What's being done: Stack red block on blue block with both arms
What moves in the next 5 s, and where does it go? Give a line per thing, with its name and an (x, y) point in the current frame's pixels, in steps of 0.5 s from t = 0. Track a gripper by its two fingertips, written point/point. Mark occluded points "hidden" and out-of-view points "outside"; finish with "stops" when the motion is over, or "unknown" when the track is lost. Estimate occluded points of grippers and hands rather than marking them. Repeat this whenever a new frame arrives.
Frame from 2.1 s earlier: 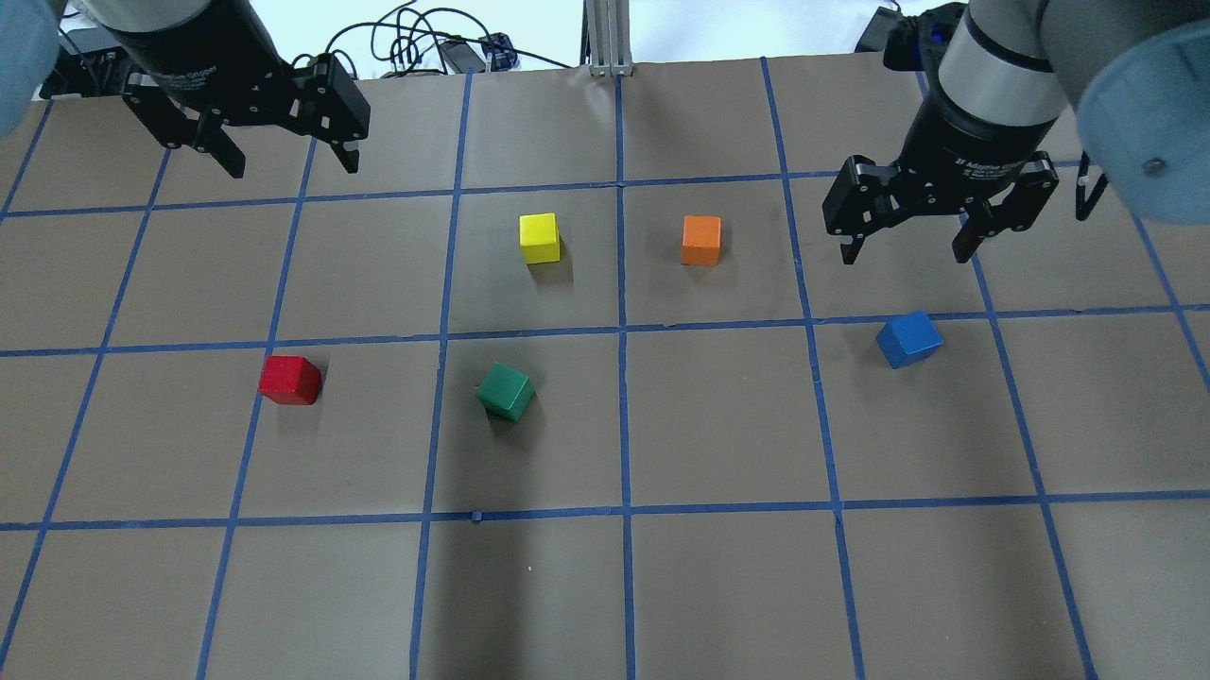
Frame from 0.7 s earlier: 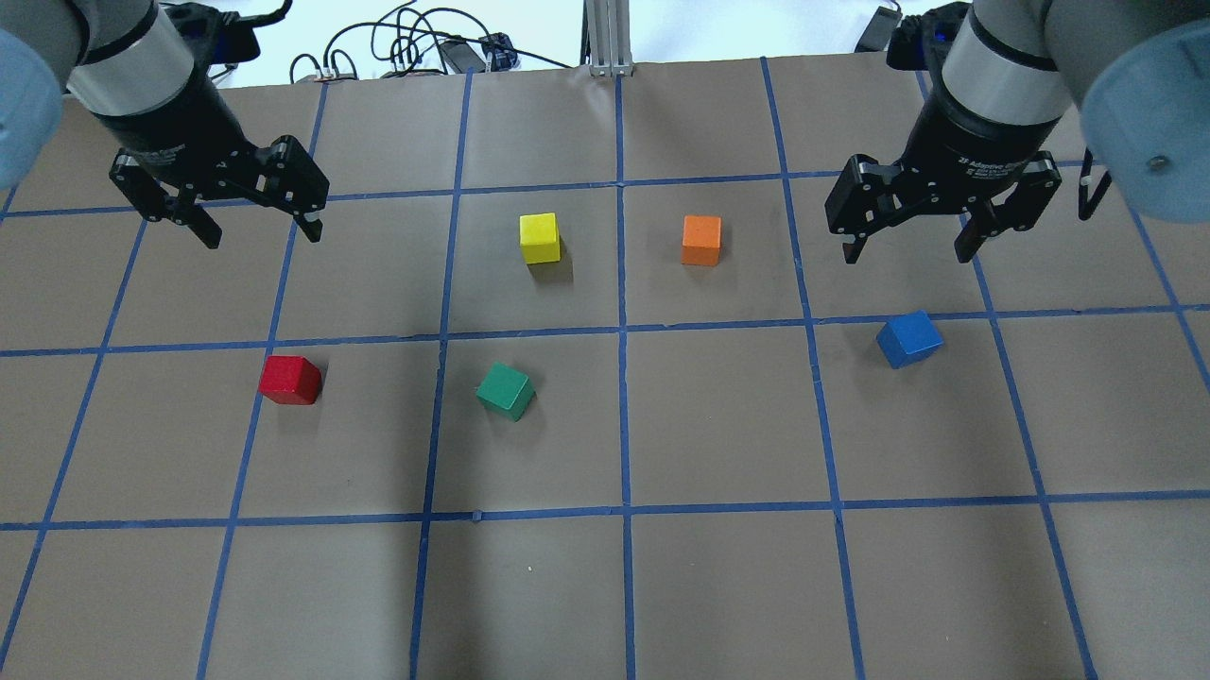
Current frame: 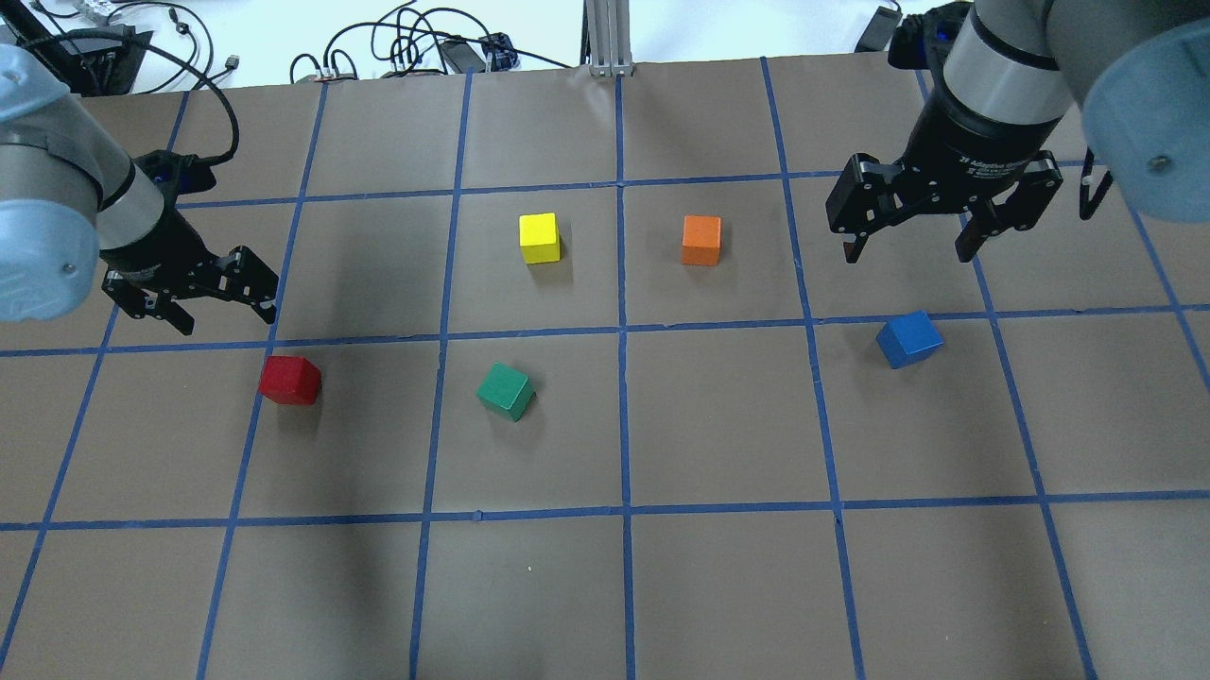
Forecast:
red block: (291, 380) (291, 380) (289, 380) (297, 376) (388, 337) (479, 298) (585, 292) (616, 319) (625, 332) stops
robot's left gripper: (194, 327)/(270, 317) (229, 370)/(295, 368) (247, 374)/(307, 375) (266, 379)/(303, 379) (296, 354)/(335, 354) (435, 299)/(477, 296) (568, 289)/(610, 287) (598, 311)/(637, 309) (605, 334)/(643, 334) (575, 306)/(642, 305) (464, 244)/(539, 246)

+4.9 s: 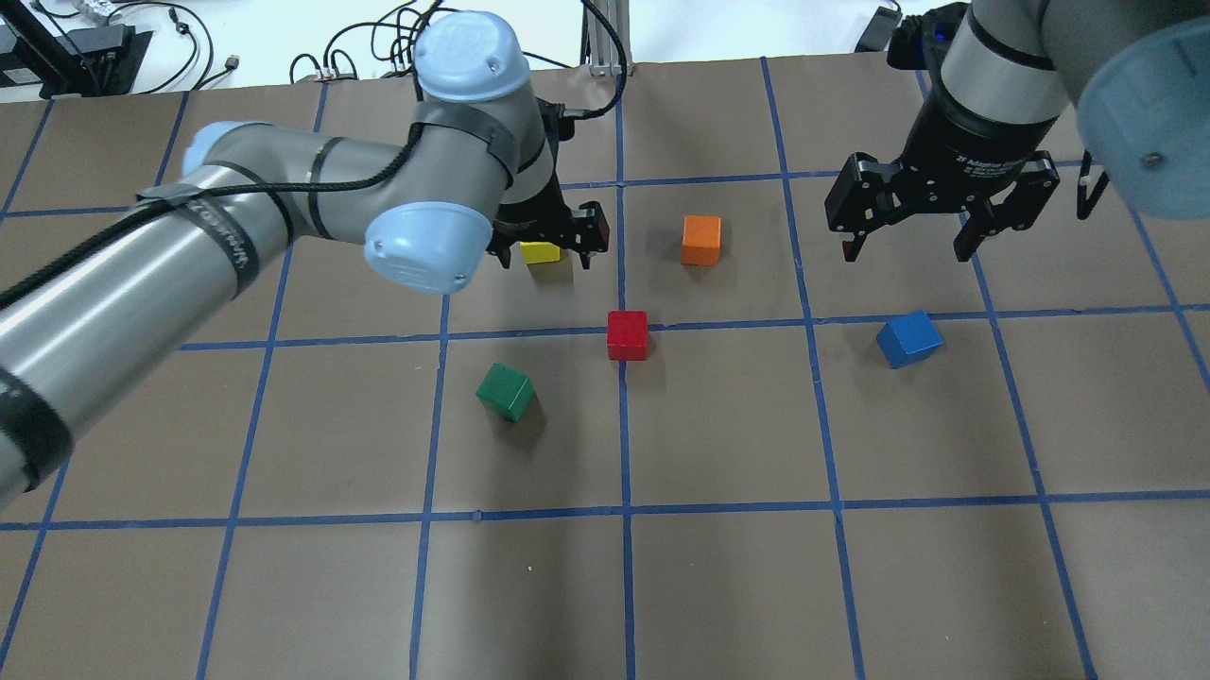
robot's left gripper: (510, 261)/(582, 261) (348, 228)/(431, 234) (273, 229)/(369, 234) (248, 212)/(350, 210) (249, 219)/(351, 217) (258, 232)/(358, 227) stops
robot's right gripper: (851, 255)/(954, 255) (838, 247)/(936, 247) (767, 246)/(854, 242) (690, 255)/(770, 251) (624, 278)/(698, 276) (612, 291)/(683, 289) (611, 297)/(679, 295) (591, 315)/(659, 313) (593, 330)/(660, 327) (598, 337)/(661, 336) (614, 328)/(653, 328)

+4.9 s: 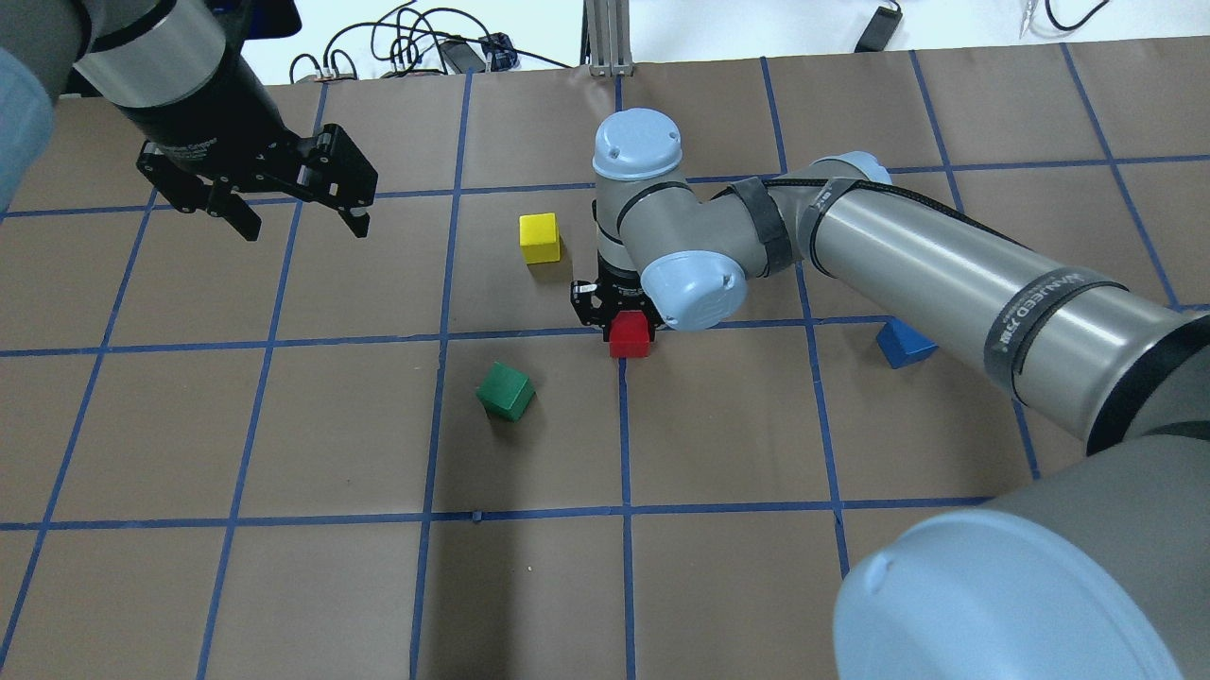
red block: (630, 332) (667, 293) (786, 242) (891, 243) (919, 249) (929, 266) (928, 290) (926, 310) (925, 319) stops
robot's right gripper: (611, 334)/(650, 334) (642, 296)/(683, 298) (761, 245)/(806, 248) (871, 243)/(918, 242) (897, 253)/(943, 246) (911, 271)/(953, 262) (910, 294)/(950, 284) (908, 315)/(948, 305) (906, 327)/(946, 318) (898, 326)/(957, 312) (915, 305)/(990, 289)

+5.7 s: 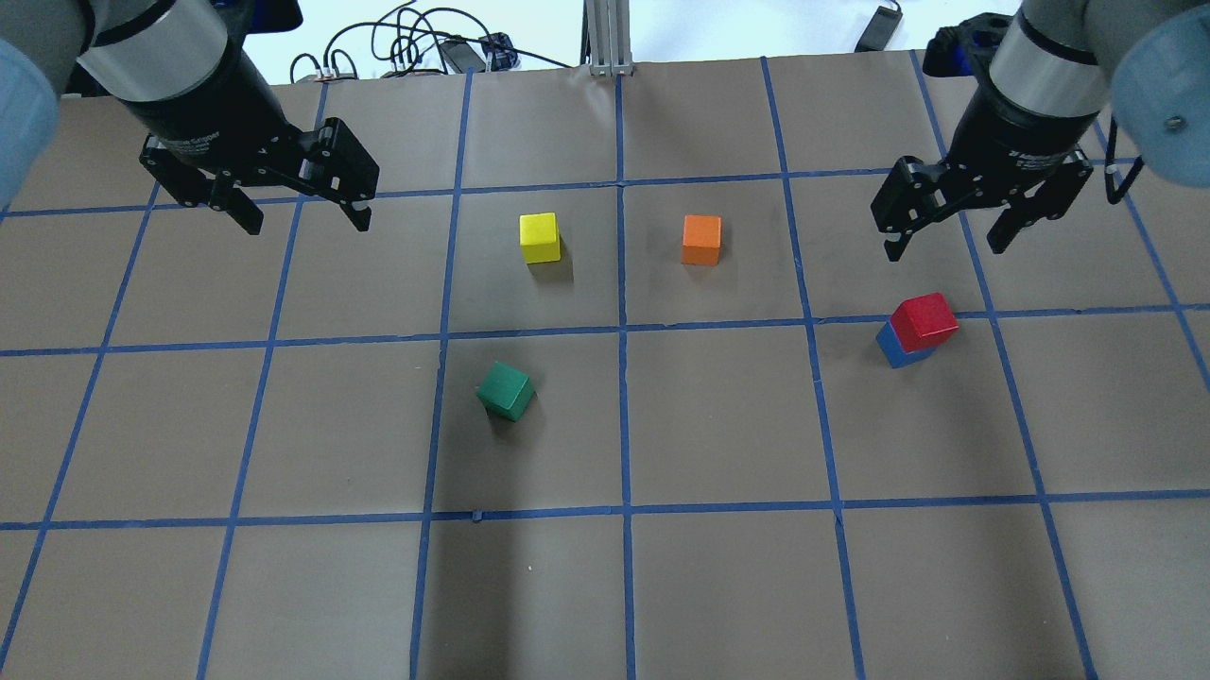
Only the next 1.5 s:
robot's right gripper: (894, 255)/(989, 248) (837, 264)/(934, 260) stops

